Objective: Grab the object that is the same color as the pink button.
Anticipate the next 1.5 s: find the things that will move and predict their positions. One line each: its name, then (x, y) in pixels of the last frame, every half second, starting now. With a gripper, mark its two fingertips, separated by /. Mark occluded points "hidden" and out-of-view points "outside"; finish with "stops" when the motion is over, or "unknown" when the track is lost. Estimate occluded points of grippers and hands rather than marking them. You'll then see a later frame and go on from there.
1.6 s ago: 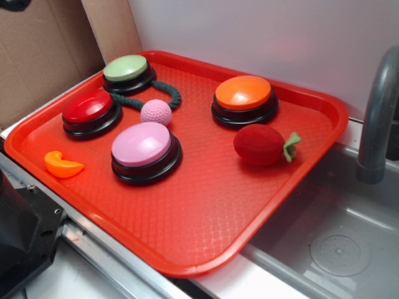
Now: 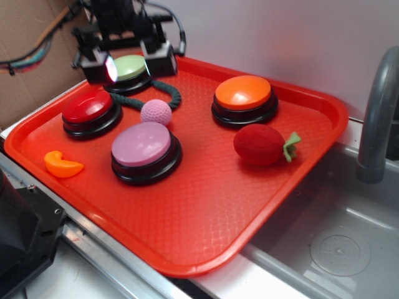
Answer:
robot's right gripper: (111, 81)/(160, 74) (129, 111)/(174, 102) (135, 125)/(179, 115) (143, 131)/(178, 123)

